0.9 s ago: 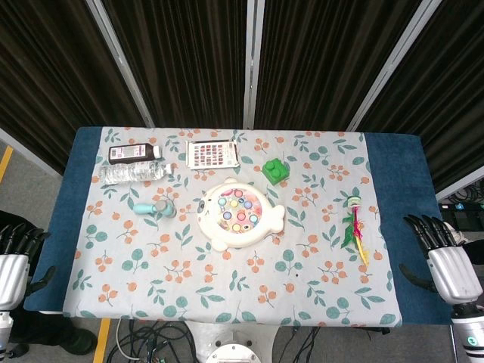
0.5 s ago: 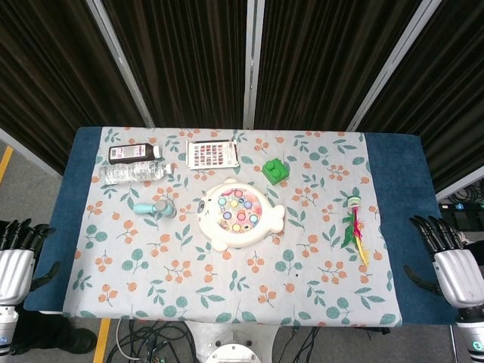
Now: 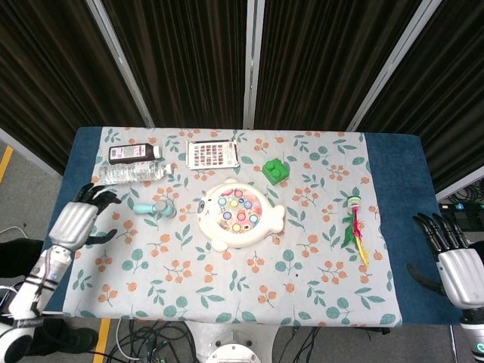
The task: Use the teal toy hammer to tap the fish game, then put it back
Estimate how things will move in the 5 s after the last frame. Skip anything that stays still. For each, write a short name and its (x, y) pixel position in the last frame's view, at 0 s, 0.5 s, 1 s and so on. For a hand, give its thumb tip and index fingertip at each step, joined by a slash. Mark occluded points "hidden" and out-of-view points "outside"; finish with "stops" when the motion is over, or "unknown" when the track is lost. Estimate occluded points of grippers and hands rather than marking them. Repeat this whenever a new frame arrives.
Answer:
teal toy hammer: (157, 209) (157, 209) (157, 209) (157, 208) (156, 208) (155, 208) (161, 204) (193, 204) (212, 198) stops
left robot hand: (116, 231)/(121, 202) (139, 223)/(144, 199) (151, 217)/(156, 199) (154, 215)/(157, 201) (156, 215)/(155, 203) (157, 213)/(154, 203) (162, 209)/(160, 200) (191, 209)/(190, 200) (210, 202)/(211, 194) stops

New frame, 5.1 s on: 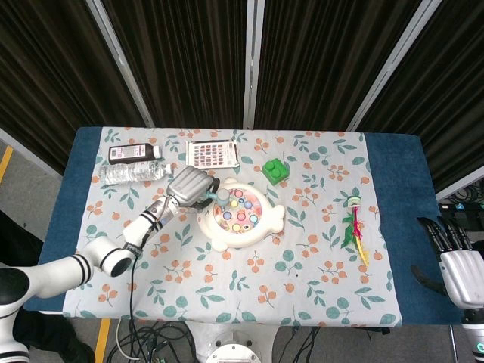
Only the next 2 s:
teal toy hammer: (214, 196) (194, 189) (161, 202) (157, 214) (155, 215)
left robot hand: (211, 200)/(213, 192) (194, 194)/(195, 185) (162, 207)/(161, 199) (157, 218)/(155, 209) (155, 222)/(153, 209)

